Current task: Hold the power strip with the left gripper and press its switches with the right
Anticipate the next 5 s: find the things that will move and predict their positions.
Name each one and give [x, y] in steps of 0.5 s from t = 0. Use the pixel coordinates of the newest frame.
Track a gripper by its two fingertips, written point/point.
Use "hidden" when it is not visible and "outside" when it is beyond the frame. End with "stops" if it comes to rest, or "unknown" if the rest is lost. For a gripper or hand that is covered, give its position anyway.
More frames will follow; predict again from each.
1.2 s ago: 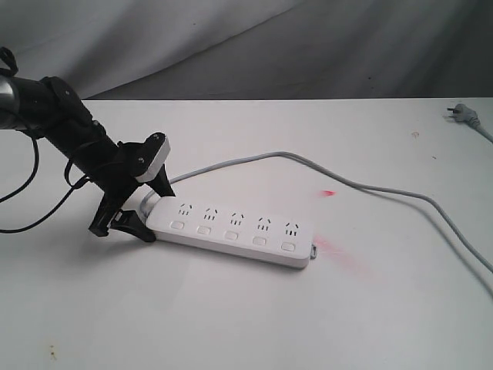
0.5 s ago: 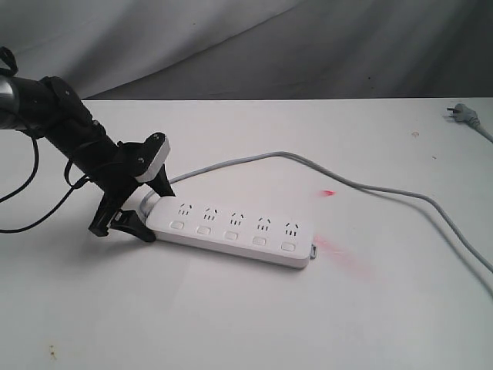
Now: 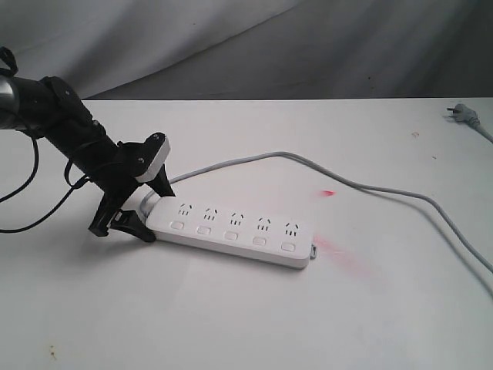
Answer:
robot's left gripper: [155, 190]/[139, 228] [155, 190]/[139, 228] [155, 190]/[139, 228] [155, 190]/[139, 228] [155, 190]/[139, 228] [155, 190]/[139, 228] [155, 190]/[139, 228] [150, 190]/[131, 233] [127, 111]/[116, 147] [76, 28]/[76, 28] outside

